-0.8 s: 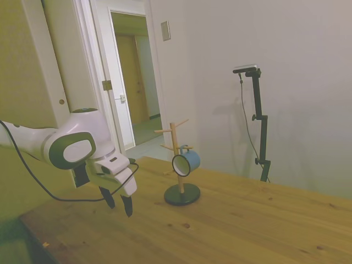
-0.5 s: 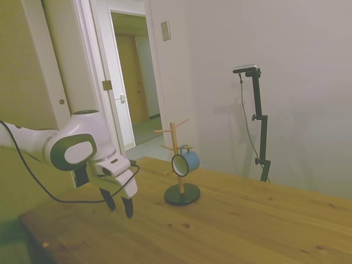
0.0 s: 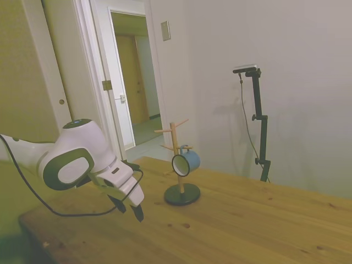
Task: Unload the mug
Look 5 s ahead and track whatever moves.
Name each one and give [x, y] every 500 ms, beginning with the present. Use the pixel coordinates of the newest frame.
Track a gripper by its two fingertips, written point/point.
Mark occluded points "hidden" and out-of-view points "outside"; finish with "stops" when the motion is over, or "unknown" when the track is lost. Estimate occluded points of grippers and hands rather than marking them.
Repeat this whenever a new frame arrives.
blue enamel mug: [186, 162] [186, 162] [186, 162] [186, 162] [186, 162] [186, 162] [186, 162] [186, 162] [185, 161] [183, 159] [180, 157]
gripper: [142, 216]/[126, 209] [163, 199]/[147, 191] [179, 186]/[164, 180] [189, 174]/[173, 169] [197, 169]/[181, 165] [205, 166]/[189, 162] [204, 165]/[188, 162] [200, 164]/[191, 162] [195, 163]/[193, 163] [193, 163]/[193, 163] [190, 160]/[190, 160]

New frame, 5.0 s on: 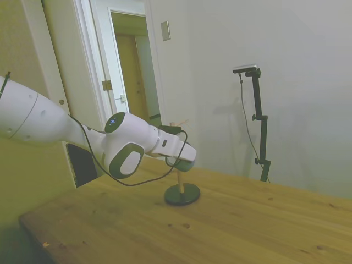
blue enamel mug: [180, 157] [183, 160] [162, 178] [142, 197] [145, 210] [150, 215] [151, 216] stops
gripper: [190, 160]/[190, 160] [193, 163]/[193, 163] [188, 178]/[188, 178] [152, 198]/[152, 198] [156, 214]/[156, 214] [161, 218]/[161, 218] [162, 220]/[162, 220] [162, 220]/[162, 220] [166, 222]/[159, 218] [168, 217]/[153, 210] [160, 200]/[142, 194]

